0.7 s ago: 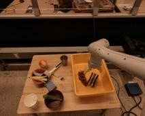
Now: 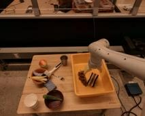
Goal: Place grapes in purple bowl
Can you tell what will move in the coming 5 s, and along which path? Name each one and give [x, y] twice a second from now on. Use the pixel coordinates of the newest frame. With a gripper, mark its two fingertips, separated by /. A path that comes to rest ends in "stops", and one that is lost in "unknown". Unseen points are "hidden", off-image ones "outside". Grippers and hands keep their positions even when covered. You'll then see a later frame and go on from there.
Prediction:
robot's right gripper: [99, 72]/[85, 73] [99, 72]/[85, 73] [99, 72]/[85, 73] [98, 70]/[84, 72] [90, 65]/[77, 67] [90, 65]/[77, 67] [91, 67]/[78, 68] [91, 68]/[79, 69] [89, 71]/[77, 73] [87, 74]/[76, 76] [83, 76]/[78, 77]

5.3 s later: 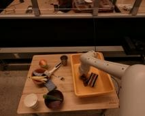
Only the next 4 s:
bunch of dark red grapes: [83, 78] [83, 76] [81, 71] [75, 71] [68, 79] [62, 85] [61, 88] [56, 91] [53, 92]
robot's right gripper: [82, 76]/[79, 76] [82, 74]/[79, 75] [82, 66]/[79, 66] [72, 69]/[69, 69] [62, 78]/[59, 79] [61, 83]/[58, 85] [59, 86]/[57, 89] [54, 89]/[52, 91] [55, 87]/[46, 97]

